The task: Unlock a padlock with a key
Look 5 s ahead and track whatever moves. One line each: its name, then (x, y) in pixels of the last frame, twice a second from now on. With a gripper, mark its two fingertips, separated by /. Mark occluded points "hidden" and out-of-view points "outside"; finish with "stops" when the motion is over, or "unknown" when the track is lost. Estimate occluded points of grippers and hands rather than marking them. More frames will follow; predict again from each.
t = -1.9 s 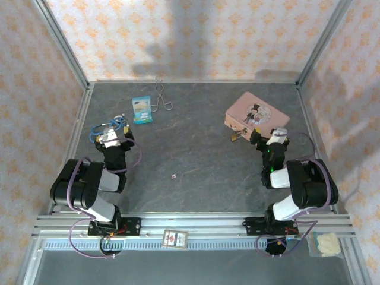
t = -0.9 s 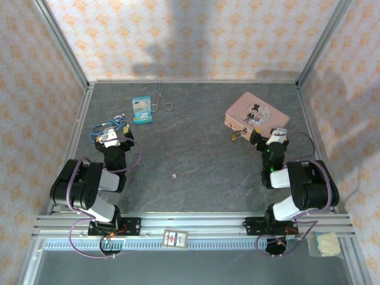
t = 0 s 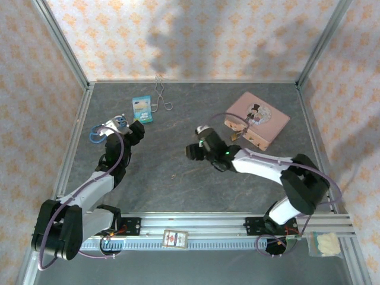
small silver key: (174, 176) hidden hidden hidden hidden (182, 149) (183, 148) (183, 145) (182, 143) (180, 141) (179, 140)
robot's left gripper: (124, 128)/(139, 119) (121, 134)/(136, 123) (123, 134)/(137, 123) (127, 134)/(140, 124) (151, 138)/(158, 129) (178, 141)/(180, 132) (190, 141)/(190, 137) (188, 139)/(188, 139) (178, 132)/(178, 132) (180, 131)/(180, 131) (183, 132)/(183, 132)
robot's right gripper: (186, 151)/(196, 146) (165, 181)/(176, 176) (168, 178)/(174, 175) (176, 173)/(177, 173) (189, 149)/(189, 149) (182, 150)/(182, 150) (182, 147)/(182, 147) (183, 147)/(183, 147) (190, 135)/(197, 129) (181, 146)/(184, 141) (178, 142)/(180, 138)

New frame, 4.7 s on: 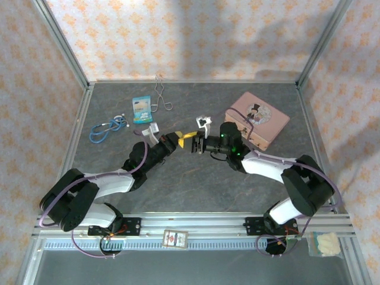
robot's left gripper: (184, 132)/(184, 132) (182, 133)/(182, 133) (181, 132)/(181, 132) (182, 133)/(182, 133) (183, 133)/(183, 133) (182, 134)/(184, 132) (178, 131)/(182, 129) (181, 134)/(185, 134) (185, 136)/(185, 136) (177, 133)/(177, 133) (176, 136)/(176, 136)
robot's right gripper: (178, 143)/(181, 138) (178, 142)/(180, 139) (180, 140)/(182, 138) (179, 143)/(180, 141) (179, 144)/(179, 143) (179, 144)/(179, 144) (182, 145)/(182, 145) (183, 145)/(183, 145) (183, 143)/(183, 143) (205, 118)/(224, 116) (280, 114)/(298, 128)

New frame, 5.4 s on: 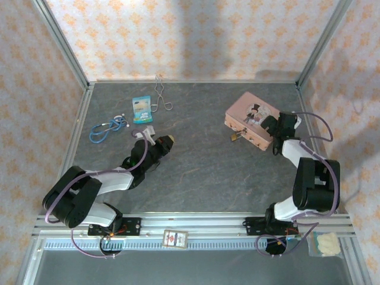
small silver key: hidden hidden hidden hidden (177, 123) (183, 124) (183, 125) (184, 126) (190, 126) (207, 134) (217, 139)
pink tin case: (256, 121) (244, 115) (201, 121) (188, 125) stops
brass padlock: (236, 136) (232, 137) (209, 143) (198, 147) (198, 147) (198, 147) (198, 147) (198, 147) (198, 147) (198, 147) hidden
robot's left gripper: (175, 135)/(175, 135) (146, 123)/(146, 123) (148, 127)/(148, 127) (157, 127)/(157, 127) (178, 115)/(178, 115) (184, 117)/(184, 117) (184, 117)/(184, 117) (184, 117)/(184, 117) (175, 118)/(180, 120) (191, 153)/(199, 152) (196, 149)/(205, 146)
robot's right gripper: (266, 122)/(283, 132) (253, 116)/(267, 120) (210, 120)/(220, 116) (200, 119)/(211, 114) (189, 126)/(194, 119) (185, 126)/(186, 122) (183, 125)/(183, 124) (182, 125)/(182, 125) (187, 124)/(187, 124) (210, 135)/(210, 134) (219, 137)/(219, 137)

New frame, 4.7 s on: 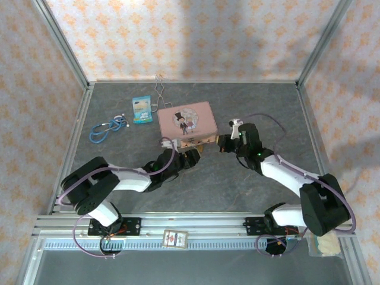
small silver key: (217, 140) (218, 138) (218, 137) (212, 150) (208, 156) (208, 155) (208, 153) (209, 151) stops
brass padlock: (198, 147) hidden hidden (192, 144) (193, 146) hidden hidden hidden hidden (189, 143) (190, 143)
robot's left gripper: (193, 154)/(202, 152) (199, 150)/(209, 147) (201, 144)/(206, 142) (197, 142)/(197, 142) (198, 147)/(199, 147) (189, 146)/(197, 146) (190, 147)/(198, 146) (187, 148)/(194, 146) (185, 145)/(194, 145) (189, 144)/(190, 144) (194, 144)/(195, 143)
robot's right gripper: (216, 138)/(217, 138) (219, 135)/(219, 135) (219, 136)/(219, 136) (214, 147)/(214, 147) (208, 157)/(208, 157) (209, 155)/(209, 155) (209, 152)/(209, 152) (210, 151)/(210, 151) stops

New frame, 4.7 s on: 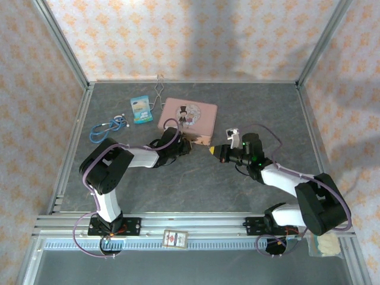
brass padlock: (189, 143) (191, 142) (194, 141) (197, 140) (197, 141) stops
robot's left gripper: (192, 143)/(193, 143) (195, 143)/(196, 142) (199, 138)/(200, 137) (201, 137)/(202, 136) (203, 139)/(203, 138) stops
robot's right gripper: (210, 149)/(210, 149) (210, 153)/(211, 153) (206, 156)/(206, 156) (204, 153)/(204, 153) (204, 152)/(204, 152) (203, 151)/(203, 151) (204, 151)/(204, 151) (205, 152)/(205, 152) stops

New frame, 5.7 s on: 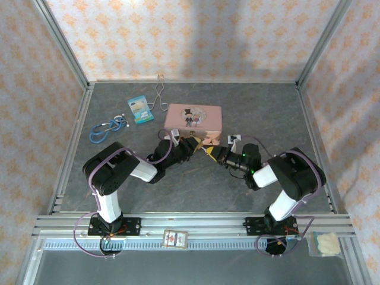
small silver key: (204, 149) (203, 147) (203, 147) (201, 146) (200, 146) (200, 147) (199, 147) (203, 150) (207, 154) (209, 156) (210, 160)
pink tin case: (193, 124) (192, 123) (193, 124) (192, 124) (191, 124) (191, 124) (191, 124) (194, 126) (198, 127) (204, 128) (204, 129)
brass padlock: (198, 143) (198, 142) (198, 142) (197, 142) (196, 142) (195, 142) (195, 142) (199, 145) (203, 148) (206, 151) (207, 154)
robot's left gripper: (203, 141)/(203, 140) (202, 139)/(203, 138) (203, 139)/(203, 138) (202, 140)/(202, 139) (201, 138)/(201, 138) (200, 141)/(200, 140) (200, 141)/(200, 141) (201, 143)/(201, 143) (206, 146)/(206, 145) (211, 148)/(211, 148) (199, 152)/(207, 149)
robot's right gripper: (206, 151)/(206, 151) (205, 149)/(205, 149) (204, 148)/(204, 148) (202, 147)/(202, 147) (200, 145)/(200, 145) (200, 147)/(200, 147) (200, 147)/(200, 147) (204, 142)/(203, 147) (211, 146)/(215, 151) (222, 146)/(230, 148) (220, 140)/(229, 140)

